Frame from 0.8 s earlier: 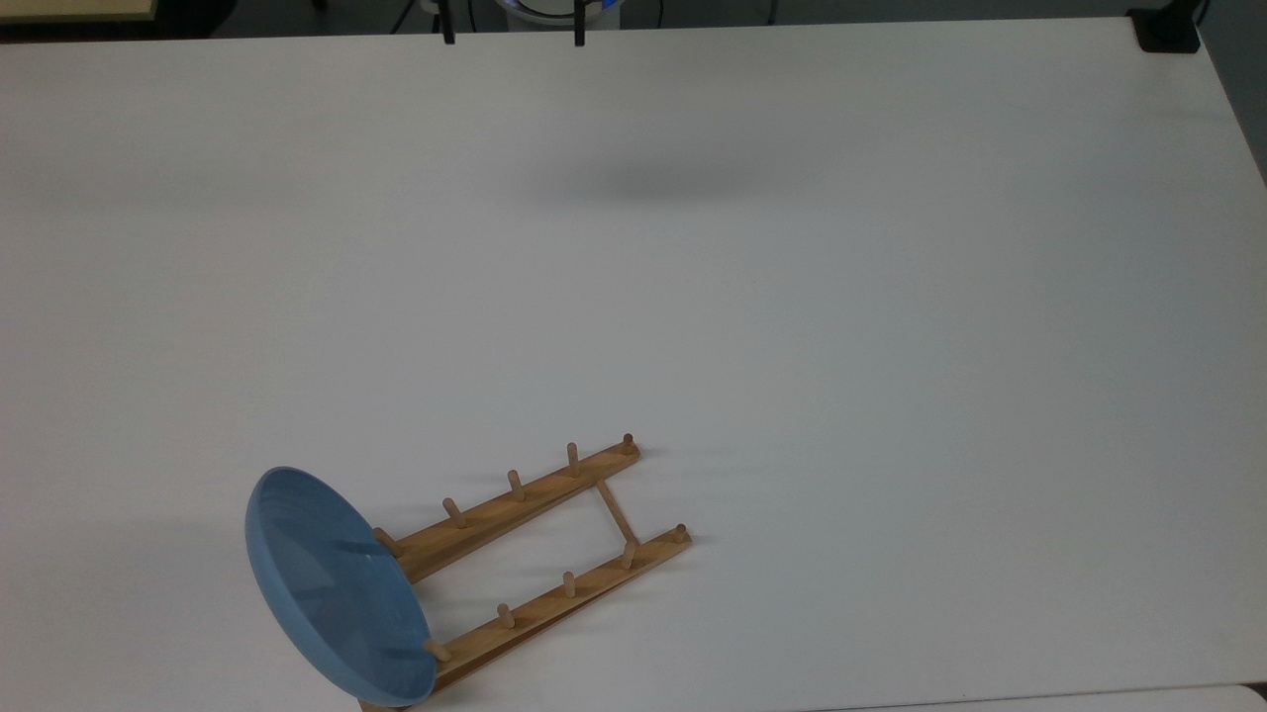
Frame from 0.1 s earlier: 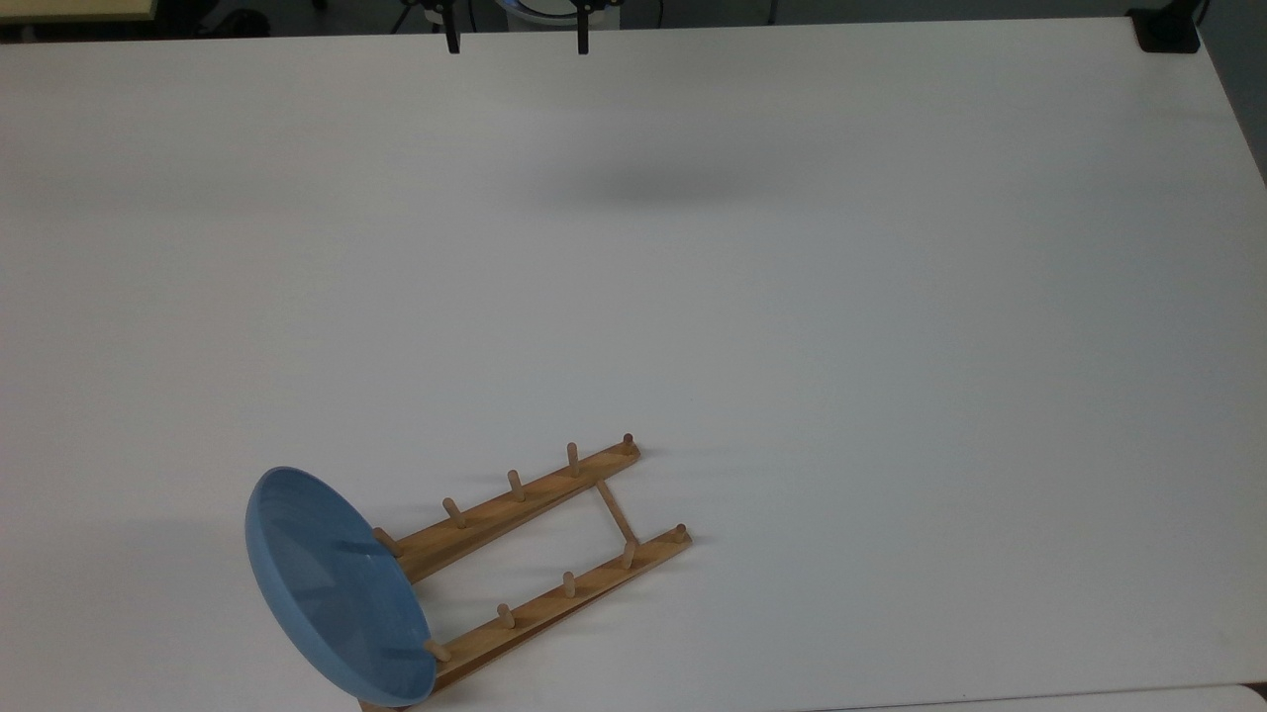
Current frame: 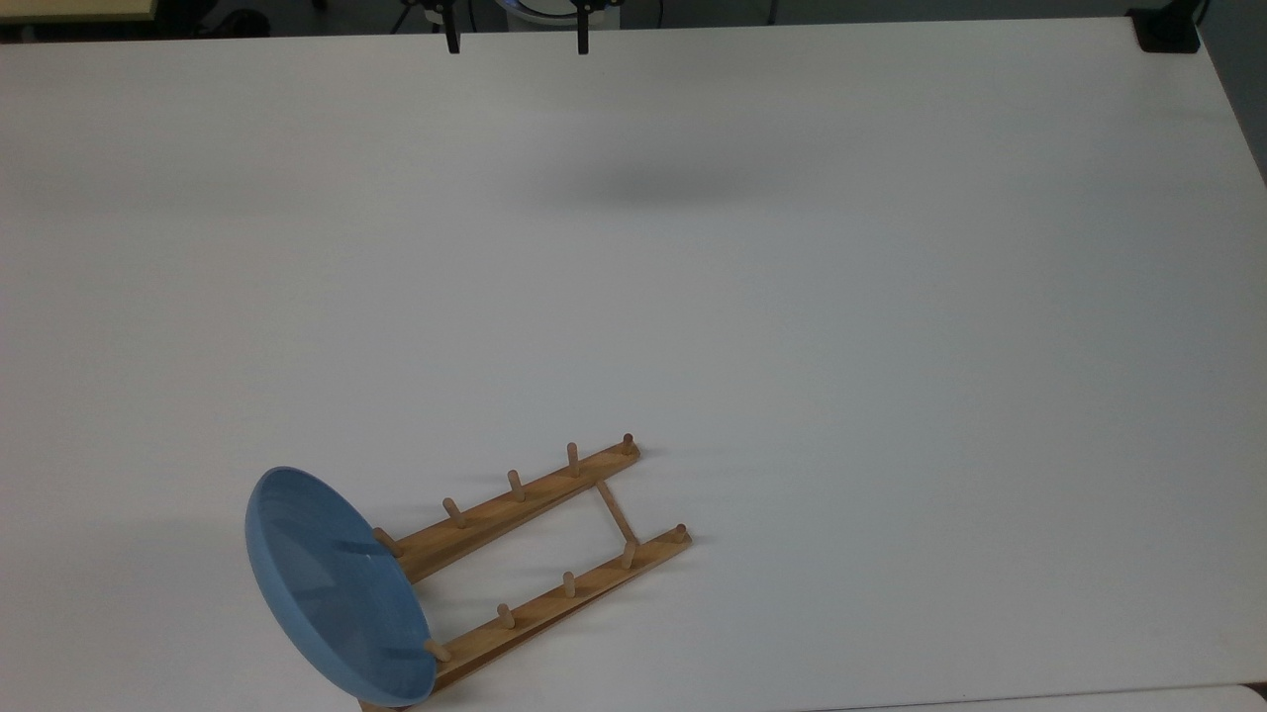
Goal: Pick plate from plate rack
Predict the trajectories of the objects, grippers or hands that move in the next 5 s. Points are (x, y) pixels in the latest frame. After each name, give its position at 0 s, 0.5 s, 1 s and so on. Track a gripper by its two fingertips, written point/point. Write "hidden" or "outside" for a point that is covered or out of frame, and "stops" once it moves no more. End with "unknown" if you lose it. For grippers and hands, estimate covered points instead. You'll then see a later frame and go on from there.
blue plate: (339, 587) (339, 587) (339, 587) (339, 587) (339, 587) (339, 587) (339, 587) (361, 580) (341, 560) (321, 458) (409, 224)
wooden plate rack: (507, 568) (507, 568) (507, 568) (507, 568) (507, 568) (507, 568) (507, 568) (517, 545) (523, 532) stops
gripper: (463, 54)/(579, 54) (464, 55)/(580, 54) (422, 67)/(539, 54) (306, 217)/(437, 222) (241, 330)/(368, 349) (212, 426)/(323, 451) (225, 467)/(323, 491) (268, 502)/(282, 505) (257, 500)/(265, 502) (179, 390)/(187, 392) (308, 167)/(315, 169)

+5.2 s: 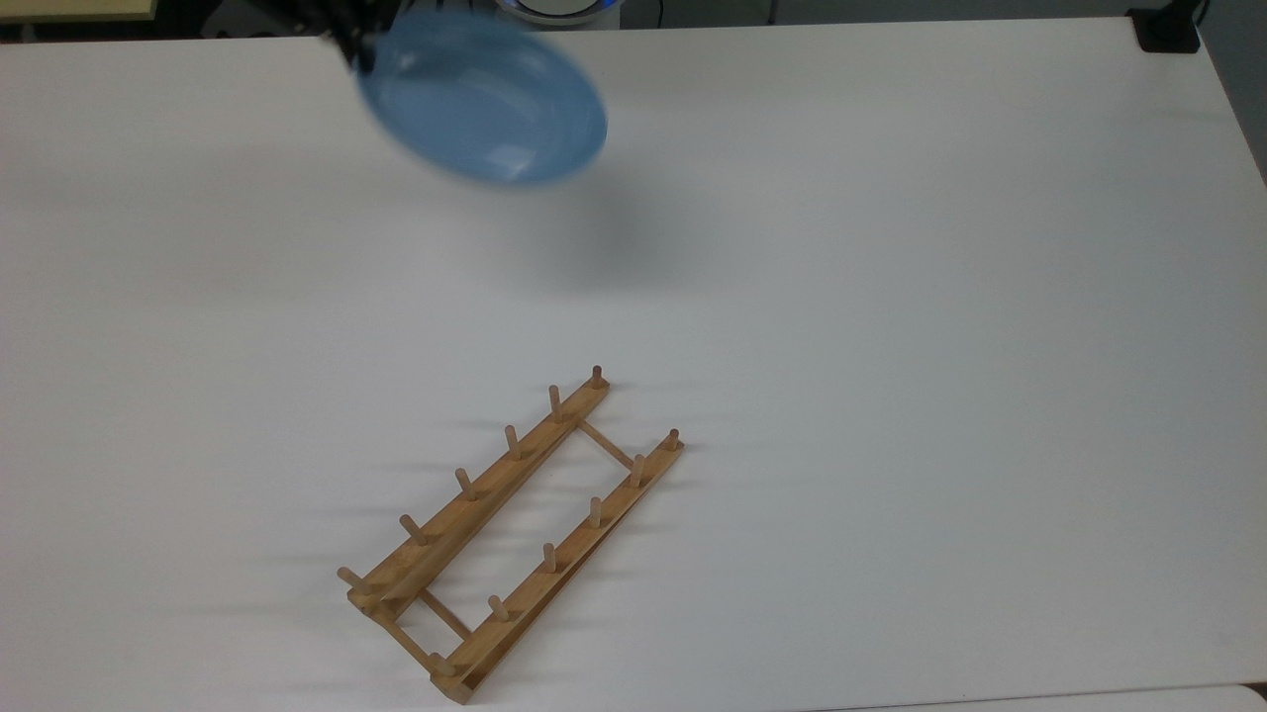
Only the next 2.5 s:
blue plate: (481, 97) (502, 86) (518, 174) (533, 214) stops
gripper: (366, 80)/(373, 80) (412, 115)/(417, 113) (438, 202)/(443, 201) (453, 241)/(467, 236) (390, 210)/(464, 196) (402, 15)/(509, 22)

